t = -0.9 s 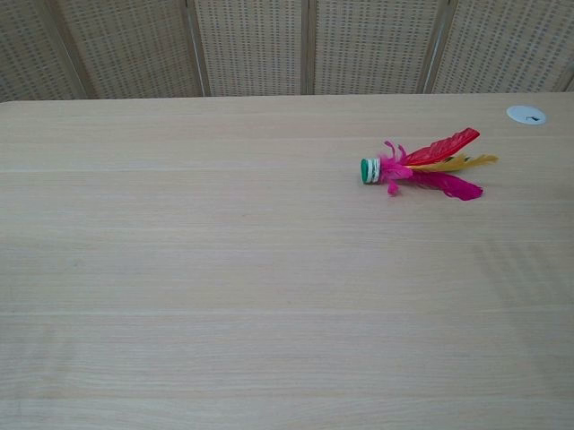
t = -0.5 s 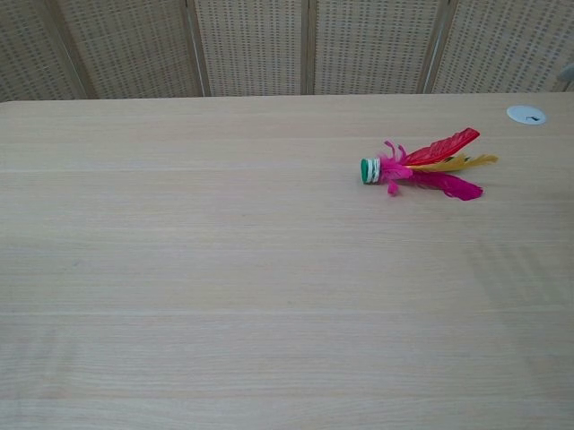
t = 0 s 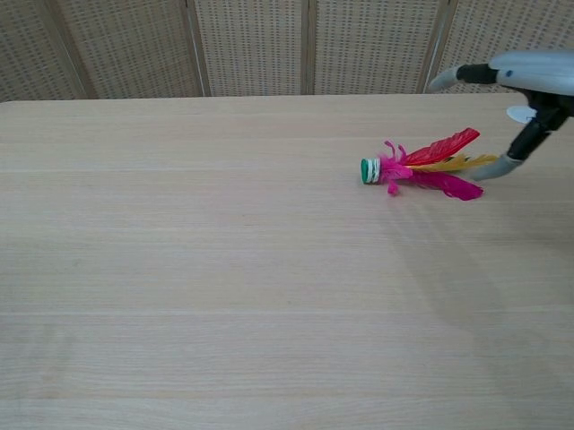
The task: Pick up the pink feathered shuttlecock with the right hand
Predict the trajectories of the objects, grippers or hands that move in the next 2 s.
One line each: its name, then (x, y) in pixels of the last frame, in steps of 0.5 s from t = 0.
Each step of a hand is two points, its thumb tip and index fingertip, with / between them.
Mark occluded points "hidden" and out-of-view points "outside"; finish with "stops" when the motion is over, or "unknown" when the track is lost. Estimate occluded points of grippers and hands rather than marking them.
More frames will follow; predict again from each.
pink feathered shuttlecock: (425, 168) (425, 168) (425, 168) (442, 165) (485, 105)
five-fingered robot hand: (472, 176)/(430, 88) (417, 183)/(389, 117) (393, 192)/(380, 148) (398, 182)/(401, 148) (432, 125)/(442, 84)

